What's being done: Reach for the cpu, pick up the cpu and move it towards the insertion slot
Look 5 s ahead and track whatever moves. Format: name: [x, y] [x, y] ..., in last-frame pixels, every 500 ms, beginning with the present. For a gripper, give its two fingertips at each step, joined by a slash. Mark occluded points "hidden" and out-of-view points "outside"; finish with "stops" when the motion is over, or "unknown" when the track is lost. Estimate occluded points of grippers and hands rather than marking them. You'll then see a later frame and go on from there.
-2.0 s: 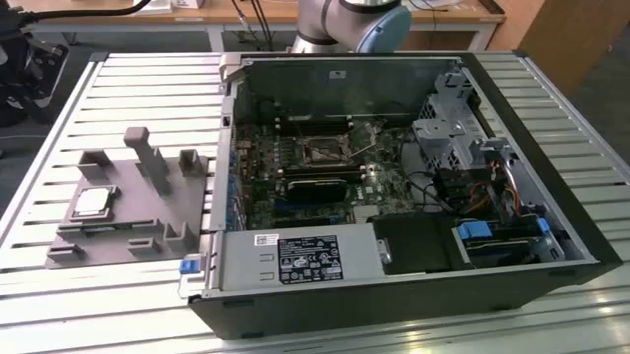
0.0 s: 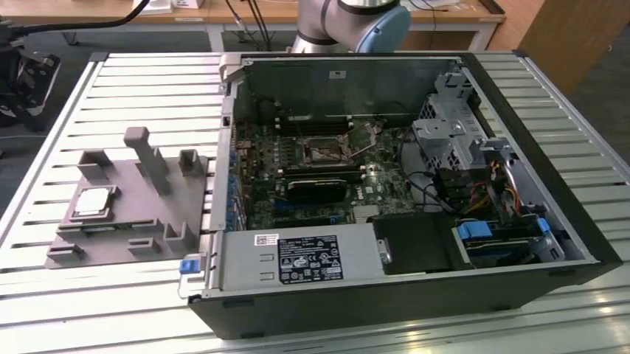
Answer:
black robot gripper: [1, 129]/[39, 129] [6, 134]/[48, 133] [12, 140]/[56, 138] [17, 145]/[64, 143] [22, 150]/[72, 147] [25, 154]/[75, 152] [28, 157]/[78, 155] [30, 161]/[80, 159] [33, 165]/[82, 163] [36, 168]/[85, 166] [40, 172]/[87, 170]

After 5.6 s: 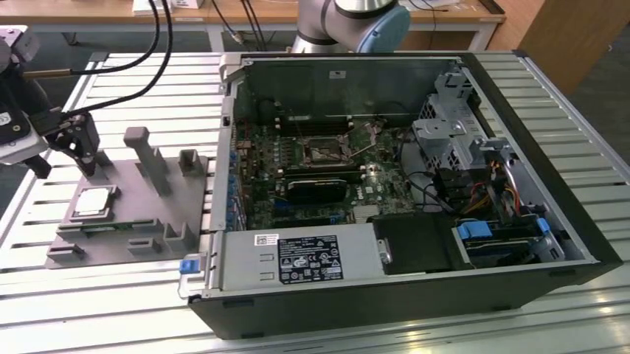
black robot gripper: [43, 176]/[90, 174] [46, 180]/[92, 178] [49, 184]/[95, 181] [52, 188]/[97, 185] [54, 192]/[100, 190] [55, 196]/[103, 194] [57, 200]/[105, 196] [60, 202]/[108, 198] [61, 203]/[109, 199] stops

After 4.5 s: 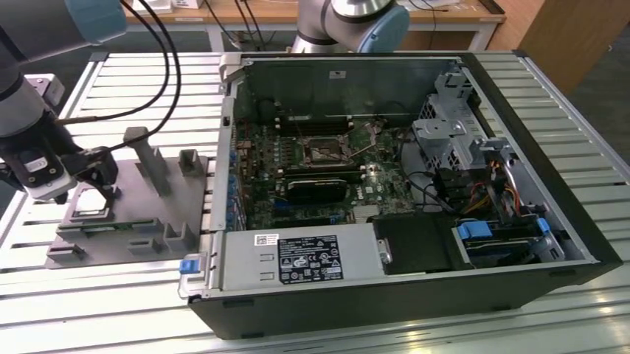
square silver cpu: [93, 201] [93, 201] [93, 201] [93, 201] [93, 201] [93, 200] [91, 198] [90, 196] [87, 194] [85, 191] [83, 190]

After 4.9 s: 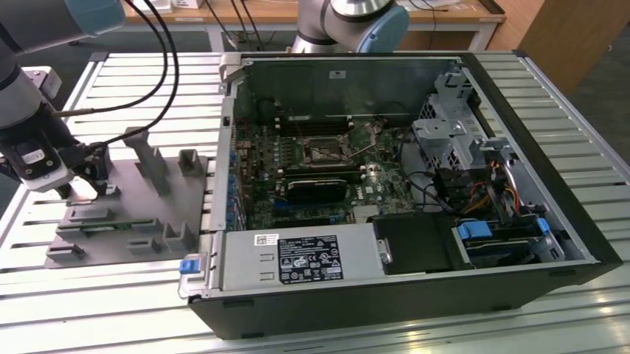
square silver cpu: [84, 190] [83, 189] [82, 187] [81, 186] [80, 185] [79, 184] [78, 183] stops
black robot gripper: [65, 197]/[102, 193] [64, 196]/[102, 192] [63, 195]/[101, 192] [62, 194]/[100, 191] [61, 193]/[99, 190] [60, 192]/[98, 189] [59, 191]/[97, 188] [58, 190]/[96, 187] stops

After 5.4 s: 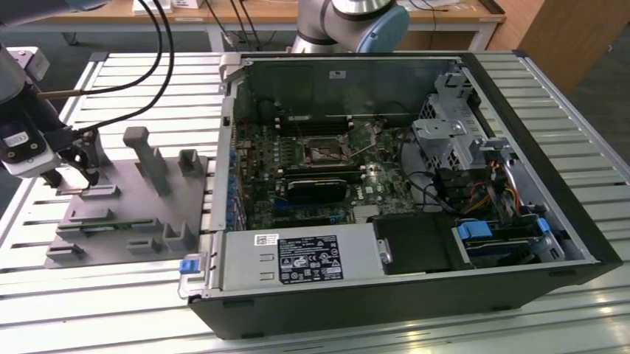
black robot gripper: [54, 187]/[93, 184] [54, 186]/[93, 183] [53, 185]/[93, 182] [52, 184]/[92, 182] [51, 183]/[92, 181] [51, 182]/[91, 180] [50, 181]/[90, 179] [49, 180]/[90, 178] stops

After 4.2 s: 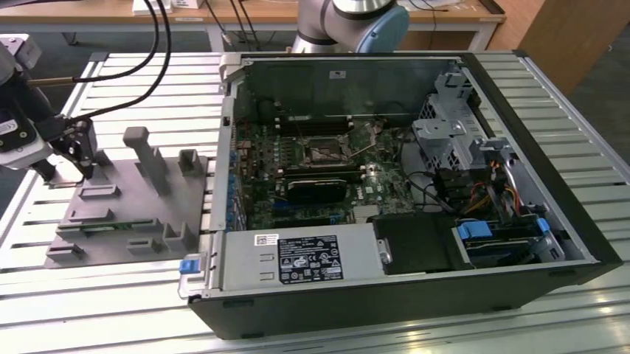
square silver cpu: [67, 172] [66, 171] [65, 170] [64, 169] [63, 167] [62, 166] [61, 165] stops
black robot gripper: [48, 179]/[88, 177] [47, 178]/[87, 176] [46, 177]/[86, 175] [45, 175]/[85, 173] [43, 174]/[85, 172] [42, 173]/[83, 171] [41, 172]/[82, 170] [41, 171]/[82, 169] stops

